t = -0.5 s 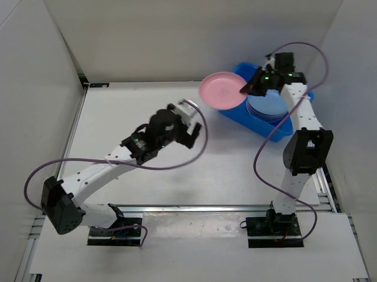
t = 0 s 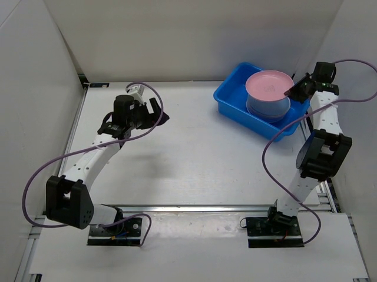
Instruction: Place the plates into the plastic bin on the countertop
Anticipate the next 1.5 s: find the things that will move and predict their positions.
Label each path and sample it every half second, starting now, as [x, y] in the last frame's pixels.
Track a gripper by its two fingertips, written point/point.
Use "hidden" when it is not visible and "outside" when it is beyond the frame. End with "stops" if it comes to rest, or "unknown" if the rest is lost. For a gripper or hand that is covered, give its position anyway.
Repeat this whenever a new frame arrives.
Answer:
pink plate: [270, 86] [269, 95] [269, 99] [269, 99]
robot's left gripper: [152, 120]/[168, 117] [143, 118]/[159, 115] [136, 118]/[153, 114] [117, 129]/[136, 122]
robot's right gripper: [286, 93]/[287, 94] [283, 99]/[286, 103] [289, 87]/[302, 101] [285, 108]/[302, 122]

